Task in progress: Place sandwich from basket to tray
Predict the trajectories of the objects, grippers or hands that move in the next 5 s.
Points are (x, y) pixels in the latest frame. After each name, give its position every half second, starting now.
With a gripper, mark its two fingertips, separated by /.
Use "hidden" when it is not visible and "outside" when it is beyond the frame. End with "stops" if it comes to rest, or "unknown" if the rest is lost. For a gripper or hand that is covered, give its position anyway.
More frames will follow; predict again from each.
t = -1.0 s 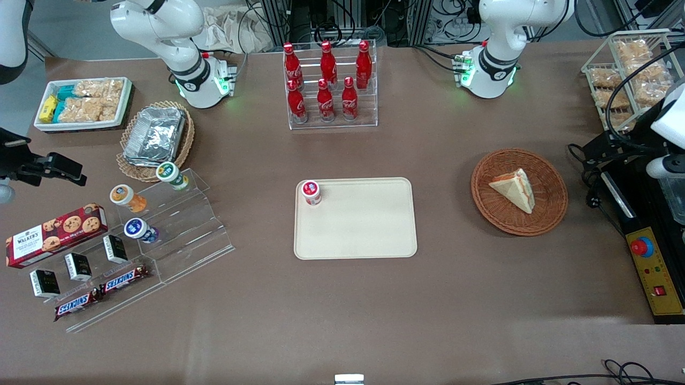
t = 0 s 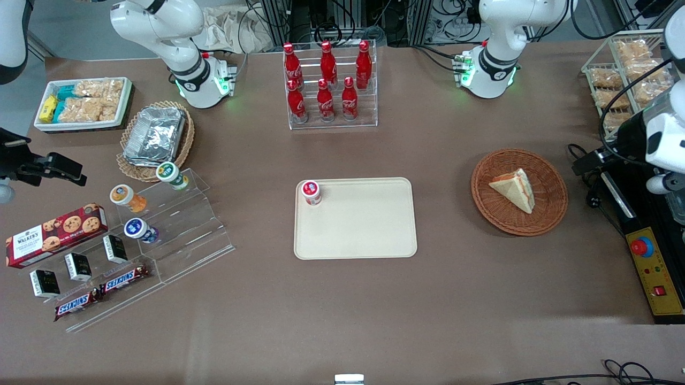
wrapped triangular sandwich: (515, 189) (515, 189) (515, 189) (515, 189) (515, 190) (515, 192) (516, 193) (524, 187) (506, 177) (445, 190) (405, 217)
gripper: (576, 173)/(612, 156) (552, 181)/(574, 157) (536, 185)/(554, 161) (522, 185)/(539, 163) (515, 186)/(530, 165) (510, 189)/(523, 172) (507, 191)/(513, 184) (520, 181)/(526, 177) (501, 162)/(509, 159) (438, 166)/(447, 165) (400, 202)/(407, 202)

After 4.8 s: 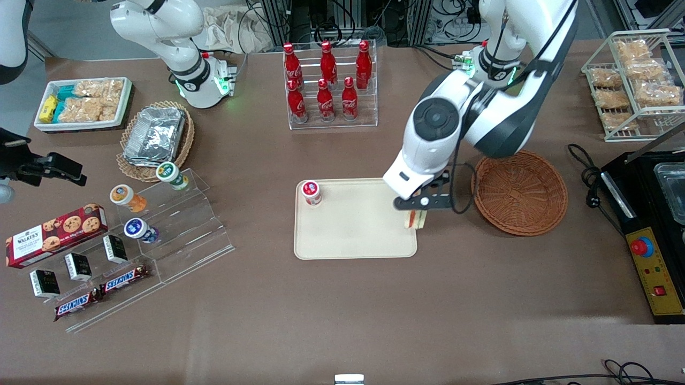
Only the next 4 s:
wrapped triangular sandwich: (415, 210) (393, 226) stops
gripper: (412, 189)/(420, 189) (391, 210)/(397, 211) (389, 212)/(395, 212) (392, 215)/(398, 215) (383, 218)/(406, 216) (416, 209)/(453, 201) (535, 167)/(579, 163) (557, 156)/(602, 157) (562, 157)/(607, 160)

